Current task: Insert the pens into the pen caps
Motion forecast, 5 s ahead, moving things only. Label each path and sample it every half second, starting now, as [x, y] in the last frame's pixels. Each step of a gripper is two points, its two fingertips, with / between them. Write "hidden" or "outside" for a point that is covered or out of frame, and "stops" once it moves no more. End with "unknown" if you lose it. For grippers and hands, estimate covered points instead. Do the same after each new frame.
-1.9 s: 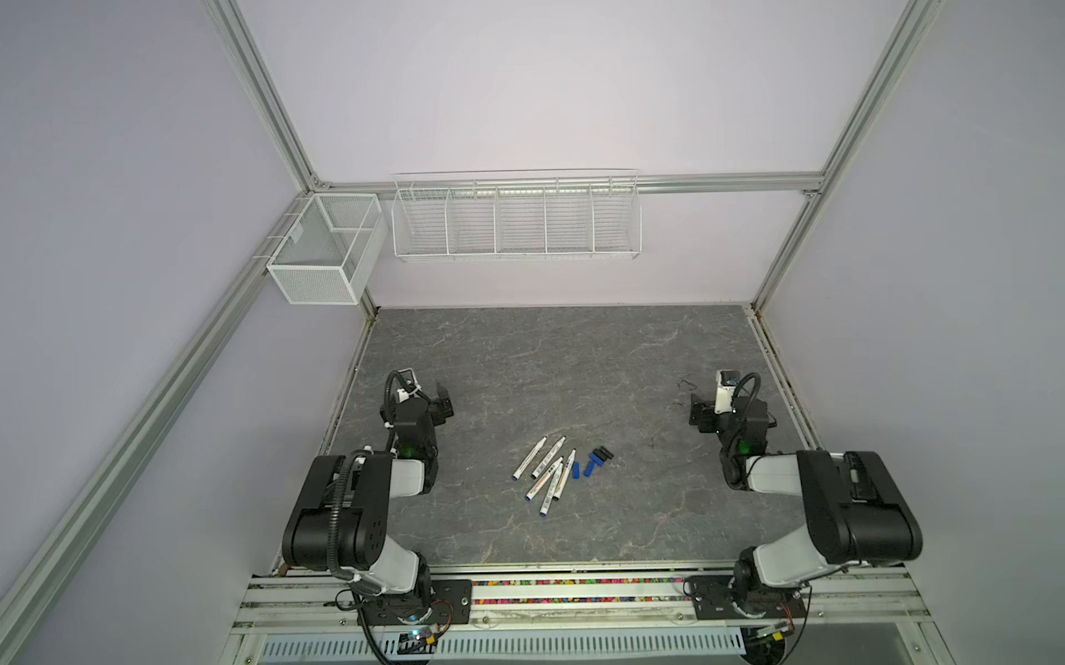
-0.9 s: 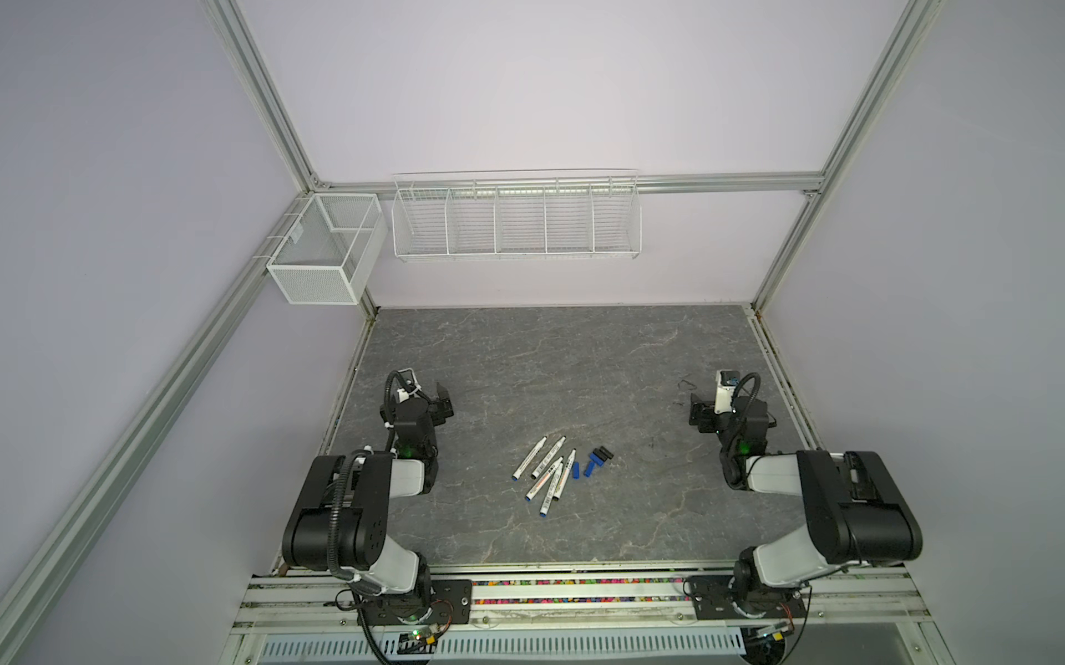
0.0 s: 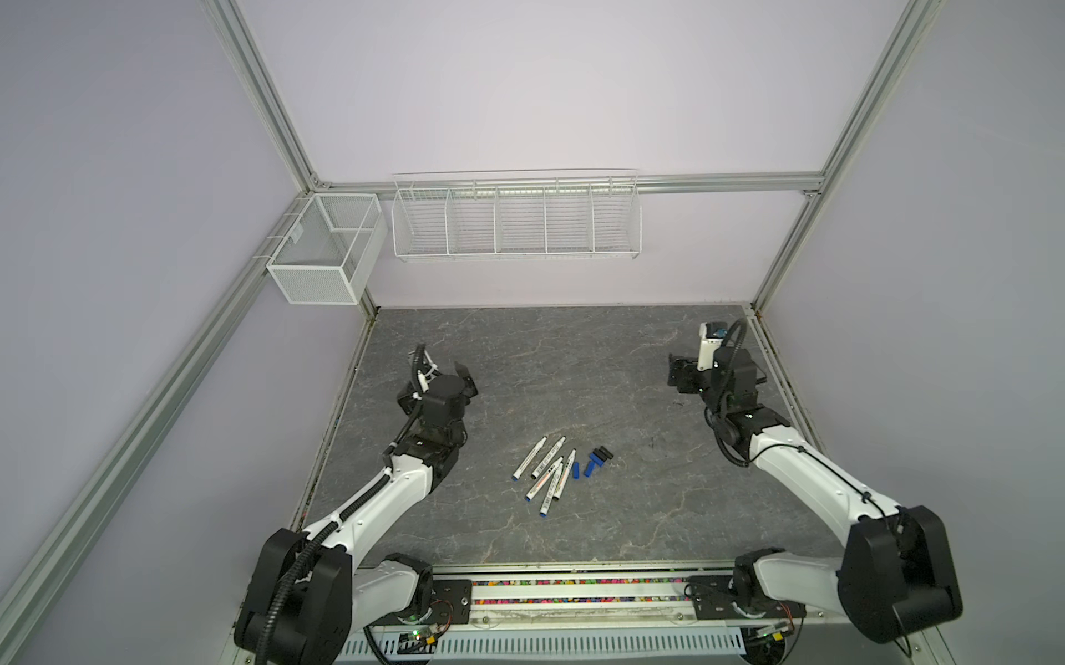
white marker pen: [529, 459] [529, 459] [529, 459] [528, 458] [529, 457] [535, 419] [542, 416] [547, 420] [549, 421] [560, 418] [565, 415]
left gripper: [431, 366]/[461, 366] [522, 439]/[543, 444] [522, 452]/[539, 458] [522, 457]/[535, 463] [524, 458]/[533, 463] [532, 427]/[540, 429] [537, 425]/[545, 427] [544, 429]/[554, 430] [545, 428]/[555, 429] [556, 425]/[566, 428] [562, 420]/[572, 424]
right gripper: [671, 357]/[692, 354] [607, 396]/[622, 386] [603, 400]/[617, 388] [602, 401]/[616, 389] [602, 401]/[616, 389] [581, 408]/[593, 398] [545, 426]/[557, 413] [538, 413]/[549, 403] [539, 408]/[550, 401] [550, 400]/[559, 393] [555, 397]/[564, 391]

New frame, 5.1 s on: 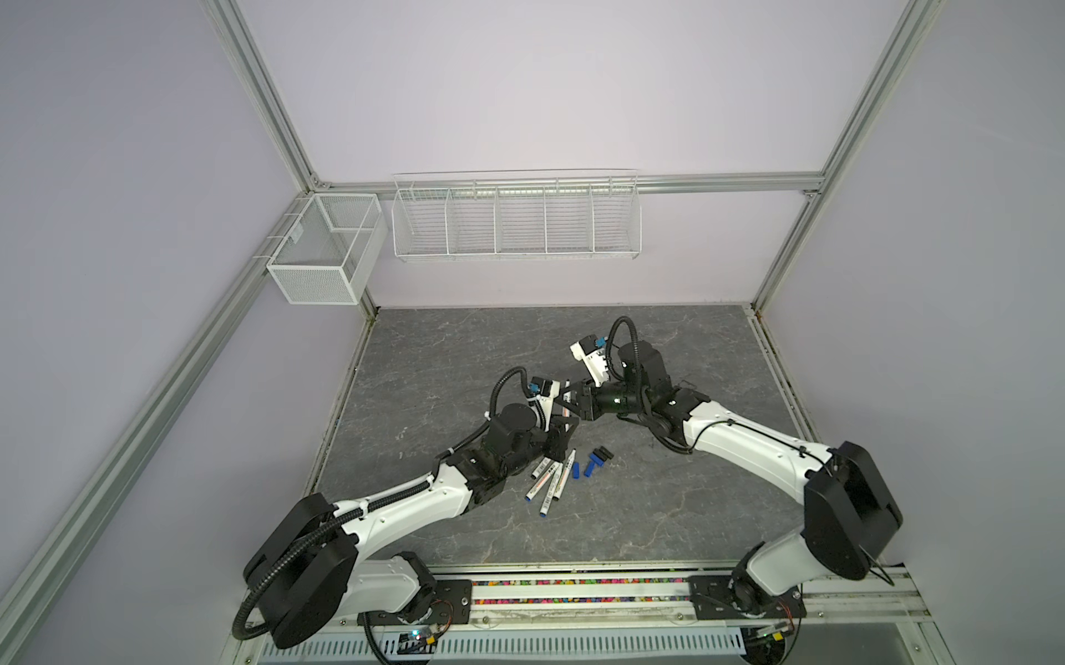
white marker pen: [566, 414] [530, 410] [514, 413] [510, 417] [510, 419] [513, 420] [523, 423] [539, 425] [553, 428] stops
blue pen cap: [589, 469] [589, 469] hidden hidden hidden hidden hidden hidden [574, 392] [569, 386] [565, 387]
left gripper: [562, 419]/[572, 422] [528, 418]/[538, 418] [512, 422]/[522, 421] [507, 426]/[517, 424] [508, 427]/[518, 426] [511, 428]/[521, 426] [520, 431]/[530, 430] [535, 434]/[545, 434] [549, 436]/[560, 438] stops
right gripper: [556, 397]/[564, 391] [572, 418]/[581, 410] [581, 446]/[592, 439] [582, 467]/[593, 459] [582, 475]/[593, 467] [582, 476]/[590, 470] [579, 451]/[585, 446] [576, 418]/[581, 412] [572, 403]/[577, 397] [565, 391]/[570, 384] [562, 392]/[566, 385]

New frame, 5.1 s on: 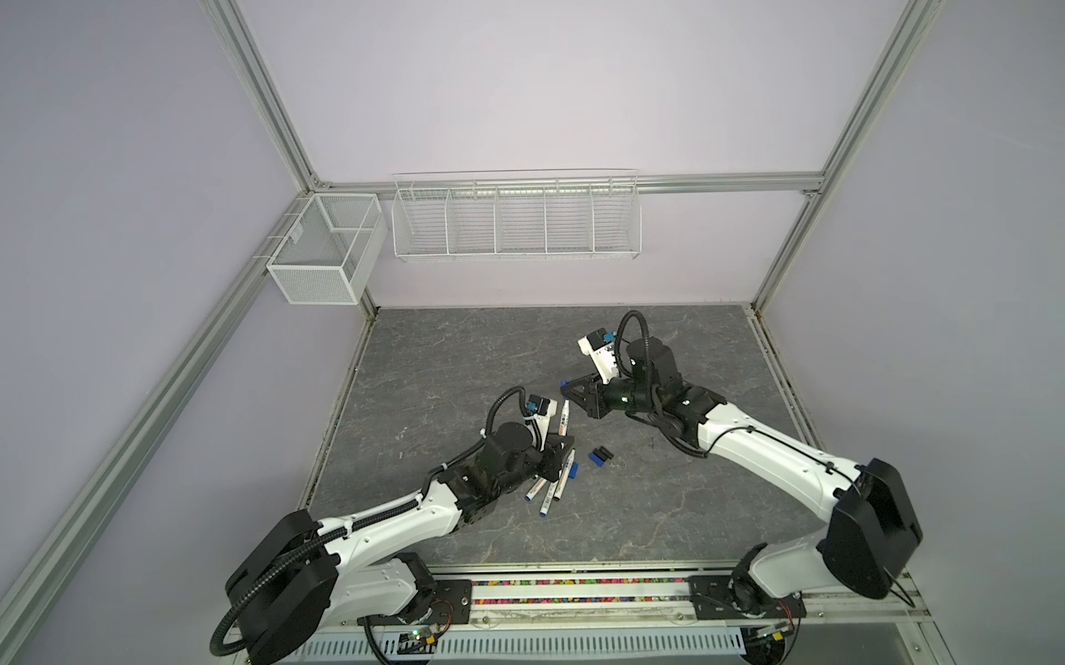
blue pen cap: [564, 387] [567, 387] [575, 380] [576, 387] [576, 394] [578, 400] [574, 393] [574, 395] [576, 400] [577, 407] [579, 410]
right gripper: [561, 392]/[566, 386] [563, 393]/[568, 386] [572, 387]/[576, 380] [574, 393]/[578, 387] [575, 401]/[580, 394] [578, 412]/[583, 404] [584, 425]/[589, 412] [585, 399]/[591, 386] [573, 390]/[578, 381] [568, 392]/[571, 387] [571, 395]/[574, 390]

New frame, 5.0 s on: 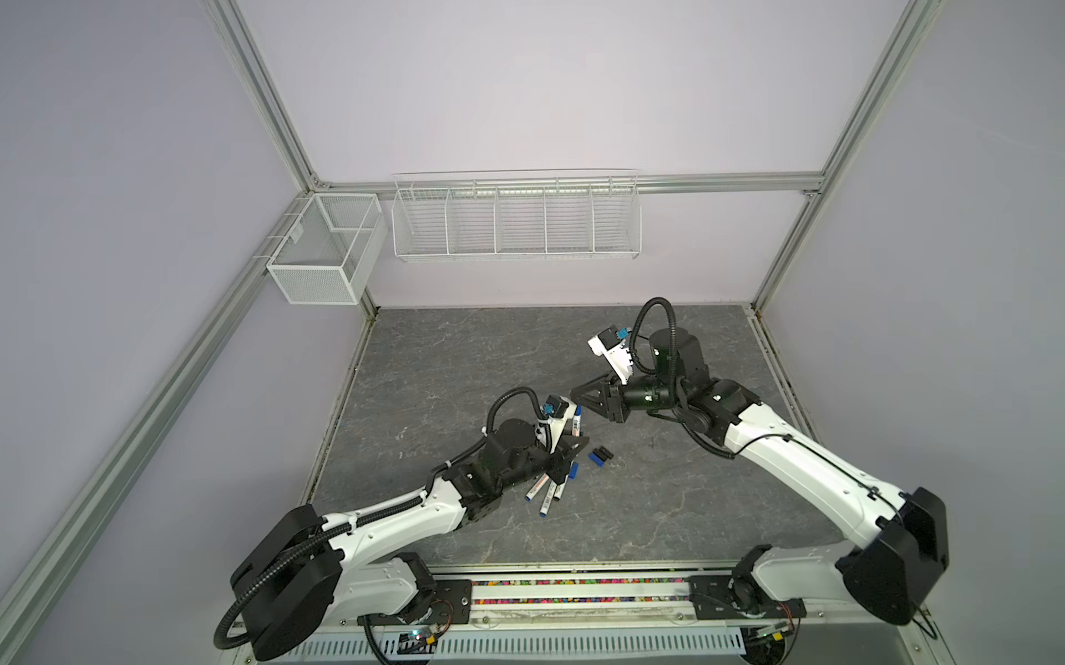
white marker pen: [572, 434] [571, 440] [567, 442] [566, 442] [566, 442] [567, 438] [572, 433] [576, 420] [563, 391] [546, 377] hidden
blue pen cap: [579, 411] [579, 417] [576, 419] [576, 419] [576, 418] [577, 414] [583, 410] [589, 398] [571, 366] [548, 352] hidden
left gripper: [567, 439]/[579, 441] [566, 444]/[576, 447] [562, 446]/[572, 449] [561, 447]/[571, 450] [561, 445]/[571, 449] [562, 441]/[572, 444] [568, 430]/[578, 434] [573, 418]/[583, 422] [560, 390]/[569, 393] [542, 381]/[551, 381] [540, 396]/[550, 400]
right gripper: [571, 396]/[574, 391] [573, 402]/[576, 397] [571, 404]/[574, 399] [572, 406]/[576, 401] [572, 405]/[576, 400] [573, 401]/[577, 396] [580, 397]/[583, 392] [593, 398]/[596, 394] [600, 405]/[603, 402] [617, 405]/[620, 402] [622, 409]/[625, 404]

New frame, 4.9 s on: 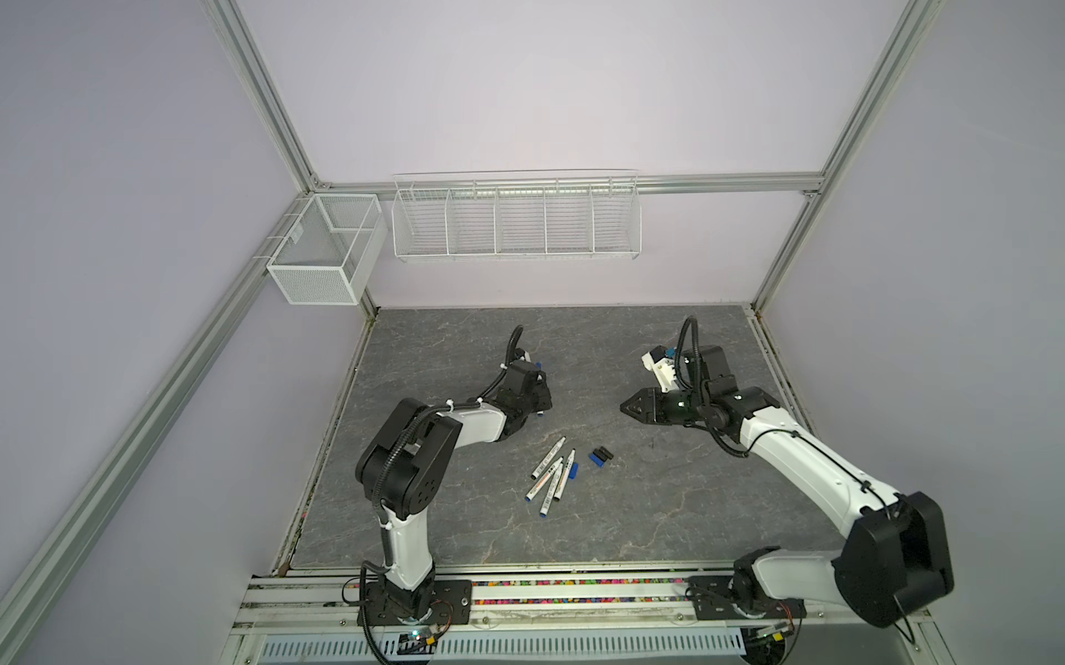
white marker pen: [548, 457] [548, 457] [548, 457] [548, 457] [548, 457] [548, 456] [548, 456] [554, 441] [556, 437] [559, 437] [565, 436]
left gripper: [541, 394]/[551, 397] [537, 402]/[550, 407] [539, 421]/[553, 425] [543, 444]/[558, 448] [543, 453]/[556, 457] [543, 453]/[554, 457] [544, 454]/[553, 457] [553, 435]/[562, 438] [555, 429]/[566, 432] [557, 430]/[568, 433] [561, 436]/[572, 438]
right gripper: [621, 409]/[624, 404] [624, 409]/[628, 405] [624, 412]/[628, 409] [622, 418]/[625, 414] [620, 419]/[623, 414] [619, 419]/[622, 414] [617, 419]/[621, 414] [576, 415]/[579, 410] [558, 419]/[562, 414] [561, 418]/[565, 413] [565, 414]/[569, 408]

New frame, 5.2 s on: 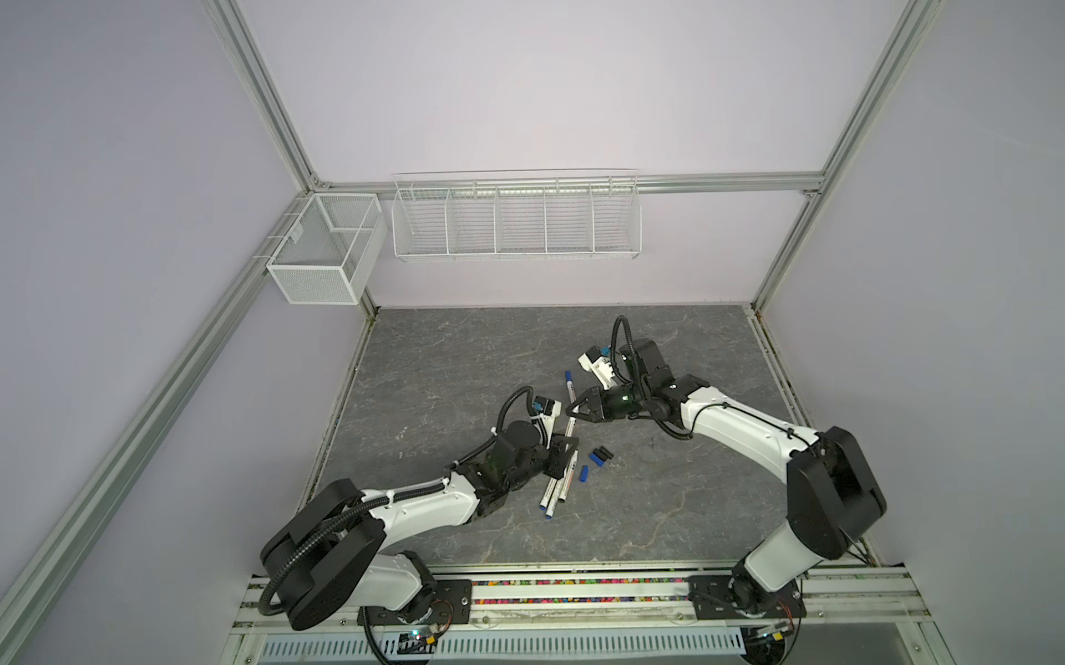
right gripper: [566, 412]/[571, 406] [570, 415]/[575, 409] [588, 433]/[594, 426] [599, 454]/[607, 448] [598, 455]/[608, 449] [598, 458]/[608, 451] [595, 457]/[605, 451] [594, 451]/[602, 446] [594, 458]/[602, 453] stops

